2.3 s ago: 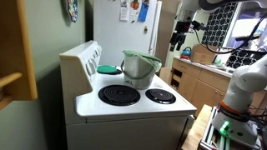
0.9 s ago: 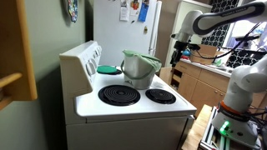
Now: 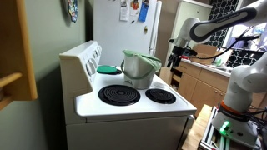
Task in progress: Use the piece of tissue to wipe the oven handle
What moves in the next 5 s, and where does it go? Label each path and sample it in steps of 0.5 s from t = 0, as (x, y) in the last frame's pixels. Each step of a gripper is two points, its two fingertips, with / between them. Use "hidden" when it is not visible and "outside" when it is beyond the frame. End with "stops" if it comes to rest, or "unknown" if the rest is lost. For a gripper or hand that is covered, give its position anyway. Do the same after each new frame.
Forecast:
white tissue: (158, 85) (158, 85) (158, 85) (158, 85) (157, 83) (160, 78) (161, 75) (164, 76) (164, 78) hidden hidden
gripper: (168, 68)/(172, 71) (163, 73)/(168, 78) (160, 78)/(164, 83) (159, 84)/(162, 87) (159, 84)/(159, 84) (165, 76)/(165, 77) (168, 74)/(168, 75) (170, 76)/(170, 76) (168, 79)/(168, 79) (162, 79)/(162, 79) (158, 79)/(158, 79)

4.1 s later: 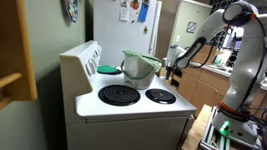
white tissue: (164, 78) hidden hidden hidden hidden (164, 83) (168, 84) (170, 85) (173, 87) (176, 89) (177, 90)
gripper: (167, 79)/(167, 79) (161, 79)/(161, 79) (158, 78)/(158, 79) (159, 80)/(159, 80) (162, 80)/(162, 80) (164, 82)/(164, 82) (168, 84)/(168, 84) (169, 84)/(169, 84) (172, 86)/(172, 86) (178, 90)/(178, 90) (179, 91)/(179, 91)

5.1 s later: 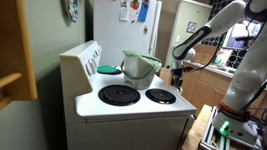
white tissue: (177, 90) (177, 91) (178, 91) (177, 91) (173, 88) (171, 86) (166, 83) (162, 80) (161, 77) (158, 74) (157, 74)
gripper: (179, 91)/(179, 91) (183, 93)/(183, 93) (187, 97)/(187, 97) (177, 92)/(177, 92) (171, 87)/(171, 87) (171, 87)/(171, 87) (165, 82)/(165, 83) (162, 82)/(162, 82) (161, 77)/(161, 77) (157, 73)/(156, 73) (155, 73)/(155, 73)

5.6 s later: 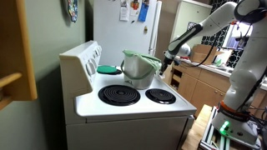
white tissue: (161, 76) (164, 78) (164, 79) (160, 77) (158, 76) (157, 75) (160, 77) (165, 79) (163, 78) (157, 76) (155, 78)
gripper: (161, 75)/(161, 75) (165, 78)/(165, 78) (165, 80)/(165, 80) (159, 76)/(159, 76) (157, 75)/(157, 75) (156, 74)/(155, 74) (160, 76)/(160, 76) (167, 79)/(167, 79) (165, 78)/(165, 78) (158, 74)/(158, 74) (155, 72)/(158, 74)

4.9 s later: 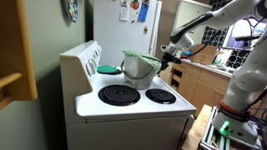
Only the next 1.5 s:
gripper: (155, 73)/(157, 74) (155, 70)/(160, 73) (160, 71)/(165, 74) (168, 72)/(171, 73)

